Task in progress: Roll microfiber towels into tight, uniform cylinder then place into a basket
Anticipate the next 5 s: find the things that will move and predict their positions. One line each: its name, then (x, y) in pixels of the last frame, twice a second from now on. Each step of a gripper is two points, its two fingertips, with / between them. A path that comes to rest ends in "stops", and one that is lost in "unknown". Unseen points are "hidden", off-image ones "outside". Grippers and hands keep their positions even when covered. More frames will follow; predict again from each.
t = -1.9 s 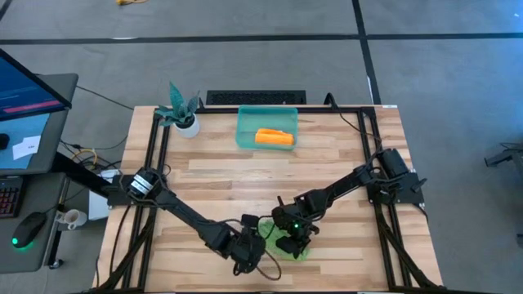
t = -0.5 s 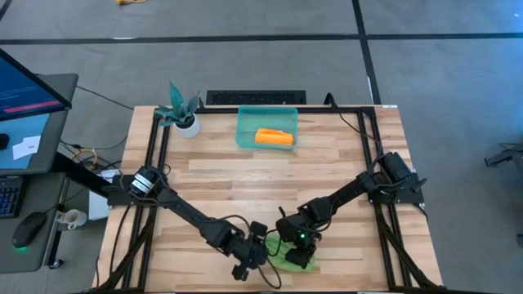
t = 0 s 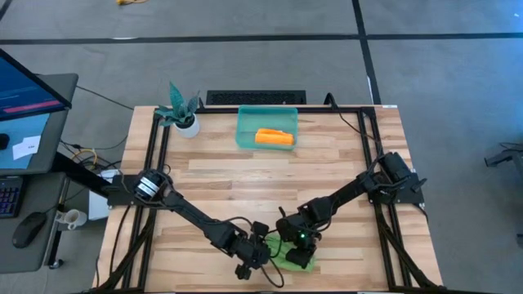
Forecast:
green microfiber towel: (289, 253) (285, 256) (274, 260) (273, 257) (272, 251) (272, 249) (271, 247) stops
robot's left gripper: (266, 249)/(263, 256) (254, 262)/(254, 263) (246, 274)/(246, 274) (247, 276)/(247, 277) (247, 263)/(247, 264) (246, 261)/(246, 261) (240, 254)/(240, 255) stops
robot's right gripper: (303, 269)/(304, 267) (304, 271)/(305, 270) (295, 265)/(296, 263) (290, 253)/(291, 252) (289, 248)/(290, 247) (287, 251)/(291, 247) (286, 250)/(292, 244) (294, 253)/(296, 244) (283, 269)/(279, 256) (281, 262)/(277, 249) (280, 255)/(279, 244)

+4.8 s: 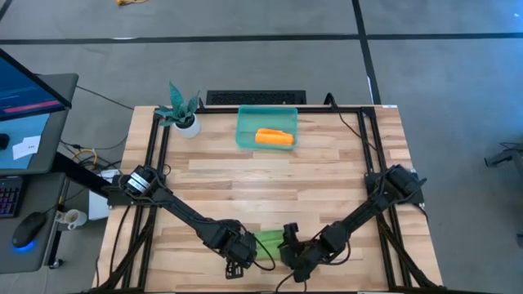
green microfiber towel: (268, 246) (268, 249) (266, 258) (266, 261) (268, 261) (269, 261) (270, 261) (271, 257) (272, 250) (273, 249) (272, 246)
robot's left gripper: (240, 254)/(240, 254) (241, 253)/(241, 253) (240, 260)/(240, 261) (239, 273)/(239, 274) (236, 268)/(236, 273) (237, 264)/(236, 271) (252, 277)/(249, 284) (252, 261)/(251, 267) (250, 245)/(250, 251) stops
robot's right gripper: (280, 259)/(278, 247) (280, 250)/(279, 241) (288, 277)/(287, 275) (289, 269)/(289, 268) (289, 265)/(289, 264) (288, 265)/(288, 264) (288, 264)/(288, 264) (287, 265)/(288, 264) (287, 264)/(288, 264) (287, 265)/(288, 263) (286, 265)/(289, 258)

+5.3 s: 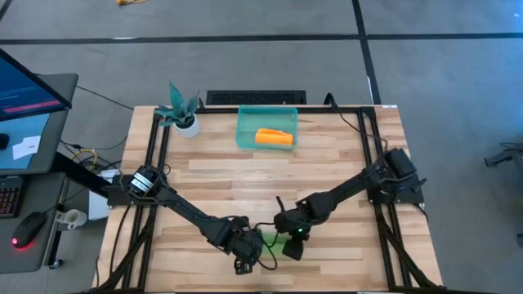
robot's right gripper: (290, 257)/(294, 248) (298, 248)/(299, 237) (301, 247)/(302, 237) (299, 251)/(302, 241) (297, 238)/(302, 228) (305, 220)/(312, 210) (299, 245)/(301, 231) (289, 249)/(289, 247) (285, 249)/(285, 249) (282, 237)/(282, 237) (285, 234)/(285, 234)

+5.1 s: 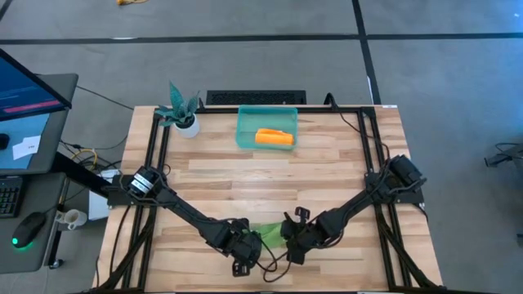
robot's left gripper: (249, 246)/(250, 253) (249, 242)/(249, 248) (233, 233)/(234, 239) (253, 243)/(254, 250) (258, 246)/(257, 256) (249, 232)/(251, 245) (243, 224)/(246, 237) (243, 223)/(245, 236) (245, 217)/(246, 230) (245, 210)/(248, 223) (246, 209)/(249, 222)

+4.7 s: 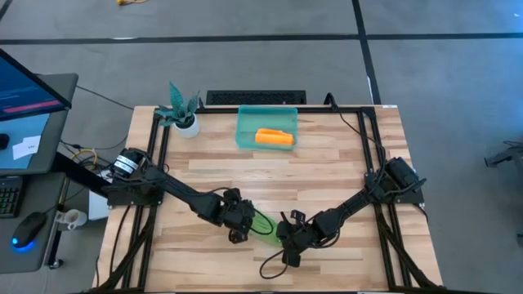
robot's left gripper: (246, 209)/(248, 223) (246, 207)/(249, 220) (250, 210)/(250, 223) (250, 215)/(250, 225) (251, 222)/(251, 224) (246, 229)/(246, 230) stops
robot's right gripper: (284, 242)/(284, 241) (284, 242)/(284, 241) (285, 244)/(285, 243) (284, 247)/(284, 247) (284, 247)/(284, 246) (286, 245)/(288, 236) (302, 236)/(302, 228) (289, 241)/(290, 232) (278, 231)/(280, 217) (281, 234)/(282, 222) (282, 235)/(284, 223)

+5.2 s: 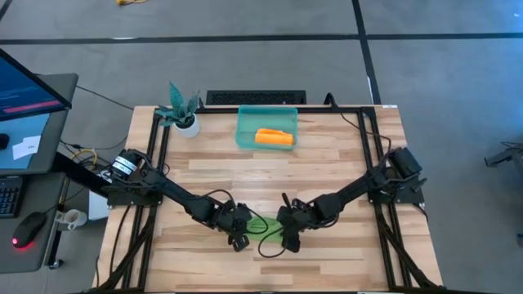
green microfiber towel: (268, 229) (268, 229) (268, 229) (270, 224) (271, 216) (273, 187) (273, 156) (270, 128) (268, 119) stops
robot's left gripper: (246, 230)/(246, 232) (246, 229)/(246, 231) (246, 228)/(247, 230) (248, 226)/(248, 228) (252, 214)/(253, 215) (258, 190)/(258, 191) (259, 160)/(260, 162) (255, 125)/(256, 127) (249, 118)/(250, 120) (247, 119)/(248, 121) (239, 111)/(243, 118)
robot's right gripper: (282, 235)/(284, 224) (285, 233)/(287, 226) (285, 233)/(285, 231) (287, 232)/(287, 231) (288, 220)/(288, 219) (287, 192)/(287, 192) (286, 164)/(287, 163) (284, 129)/(284, 129) (283, 119)/(283, 118) stops

